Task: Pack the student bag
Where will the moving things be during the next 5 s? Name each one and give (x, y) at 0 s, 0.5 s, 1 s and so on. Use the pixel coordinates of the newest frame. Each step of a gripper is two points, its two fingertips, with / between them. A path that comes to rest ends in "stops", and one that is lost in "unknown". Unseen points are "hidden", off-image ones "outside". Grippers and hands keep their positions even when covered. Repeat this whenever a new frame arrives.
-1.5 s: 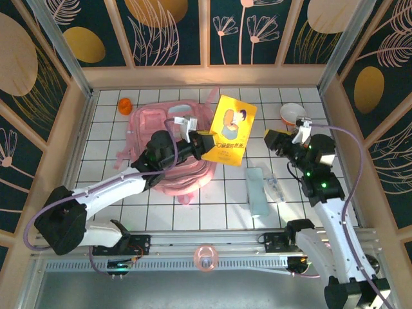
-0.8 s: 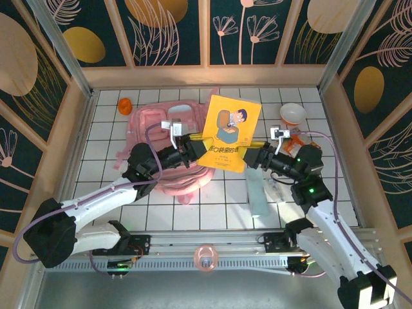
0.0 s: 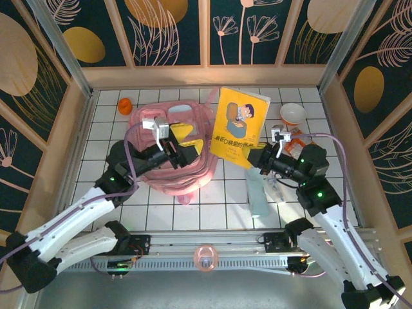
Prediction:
yellow book: (239, 127) (230, 138) (221, 149) (211, 160) (222, 158) (240, 145) (251, 140) (253, 145) (232, 154) (207, 148) hidden
pink backpack: (173, 145) (173, 145) (173, 145) (173, 145) (173, 145) (173, 145) (173, 145) (179, 145) (188, 144) (192, 143) (192, 142)
robot's left gripper: (193, 127)/(202, 140) (181, 143)/(191, 165) (192, 161)/(194, 172) (188, 162)/(189, 164) (198, 158)/(199, 160) (172, 138)/(185, 156) (170, 156)/(179, 174) (180, 150)/(180, 150) (186, 123)/(186, 123) (188, 121)/(189, 121) (190, 121)/(190, 121)
robot's right gripper: (244, 148)/(245, 146) (234, 160)/(235, 158) (228, 169)/(228, 166) (240, 160)/(249, 144) (239, 163)/(241, 154) (258, 143)/(259, 142) (261, 145)/(263, 145) (262, 149)/(264, 150) (244, 157)/(245, 159) (220, 156)/(221, 158) (200, 135)/(200, 137)

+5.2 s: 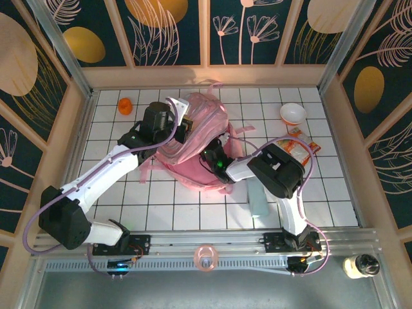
pink backpack: (192, 142) (190, 143) (188, 143) (187, 144) (187, 143) (187, 143) (188, 131) (190, 127) stops
robot's left gripper: (190, 121)/(190, 121) (189, 122)/(189, 122) (193, 140)/(193, 141) (198, 155)/(209, 163) (149, 132)/(166, 132) (143, 161)/(158, 156) (145, 156)/(156, 154) (149, 157)/(160, 158) (158, 155)/(168, 158) (167, 151)/(171, 153) (168, 151)/(168, 152)
robot's right gripper: (198, 134)/(199, 136) (208, 142)/(213, 153) (228, 144)/(236, 153) (233, 149)/(247, 151) (194, 180)/(203, 163) (197, 183)/(199, 173) (204, 144)/(204, 144) (209, 131)/(209, 131) (212, 124)/(212, 124) stops

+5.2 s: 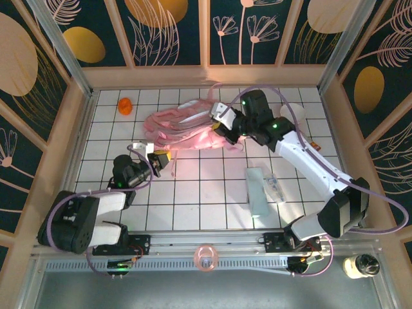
pink backpack: (191, 126) (182, 130) (181, 132) (180, 135) stops
robot's left gripper: (169, 152)/(169, 152) (178, 161)/(178, 161) (183, 166)/(183, 166) (179, 178)/(179, 178) (180, 181)/(180, 181) (200, 182)/(200, 182) (190, 162)/(202, 170) (176, 162)/(185, 179) (174, 162)/(181, 171) (182, 170)/(182, 170) (191, 170)/(191, 170)
robot's right gripper: (213, 127)/(213, 127) (201, 141)/(201, 141) (197, 152)/(198, 150) (210, 154)/(222, 153) (213, 171)/(219, 176) (209, 170)/(213, 173) (210, 165)/(217, 168) (211, 169)/(219, 169) (204, 173)/(212, 172) (196, 173)/(205, 170) (200, 167)/(209, 166)

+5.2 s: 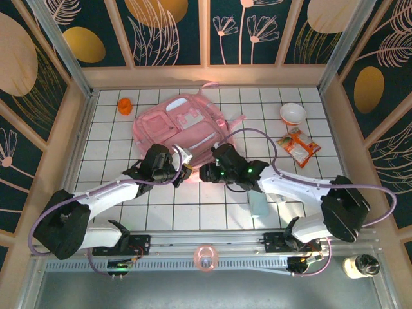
pink backpack: (182, 136) (182, 136) (182, 136) (182, 138) (182, 139) (182, 142) (195, 139) (200, 138) (200, 138) (198, 136) (194, 135)
robot's left gripper: (192, 169)/(192, 169) (192, 169)/(192, 169) (193, 168)/(193, 168) (192, 168)/(192, 168) (178, 160)/(186, 165) (156, 174)/(167, 167) (164, 155)/(175, 147) (159, 163)/(166, 153) (173, 173)/(179, 165) (171, 167)/(171, 166) (161, 160)/(161, 160)
robot's right gripper: (202, 173)/(211, 172) (202, 171)/(211, 171) (206, 169)/(212, 169) (211, 168)/(211, 168) (218, 170)/(218, 170) (208, 181)/(208, 181) (190, 185)/(190, 185) (186, 181)/(186, 181) (186, 180)/(186, 180) (195, 177)/(195, 177) (202, 173)/(202, 173)

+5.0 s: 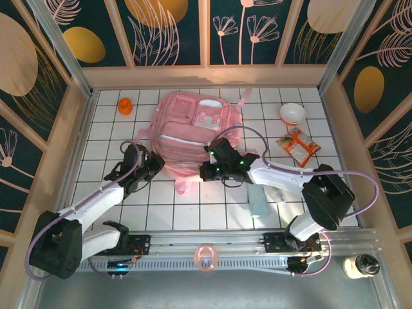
pink backpack: (194, 135) (187, 136) (186, 137) (185, 138) (185, 138) (185, 138) (186, 139) stops
robot's left gripper: (161, 160)/(161, 160) (150, 158)/(150, 158) (152, 159)/(153, 158) (144, 153)/(156, 149) (177, 154)/(187, 168) (195, 170)/(195, 170) (192, 167)/(192, 167) (174, 153)/(183, 171) (181, 151)/(185, 168) (191, 150)/(193, 168) (195, 158)/(195, 159)
robot's right gripper: (202, 173)/(202, 173) (216, 170)/(216, 170) (233, 157)/(233, 157) (226, 159)/(226, 159) (218, 163)/(218, 163) (218, 161)/(218, 161) (224, 156)/(224, 156) (234, 148)/(240, 148) (220, 152)/(227, 151) (219, 152)/(225, 151) (222, 154)/(229, 153)

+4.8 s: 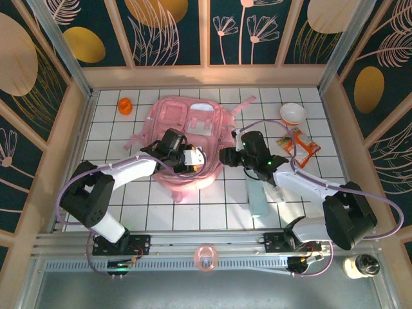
pink backpack: (188, 141) (187, 144) (186, 148) (184, 152) stops
robot's left gripper: (193, 153)/(195, 166) (190, 150)/(190, 150) (185, 150)/(185, 151) stops
robot's right gripper: (220, 153)/(227, 153) (230, 148)/(238, 147) (222, 148)/(228, 140) (218, 154)/(221, 145) (217, 151)/(218, 148) (218, 151)/(219, 145) (217, 149)/(217, 148) (216, 149)/(217, 146) (216, 150)/(216, 148) (214, 148)/(214, 148) (215, 144)/(215, 144)

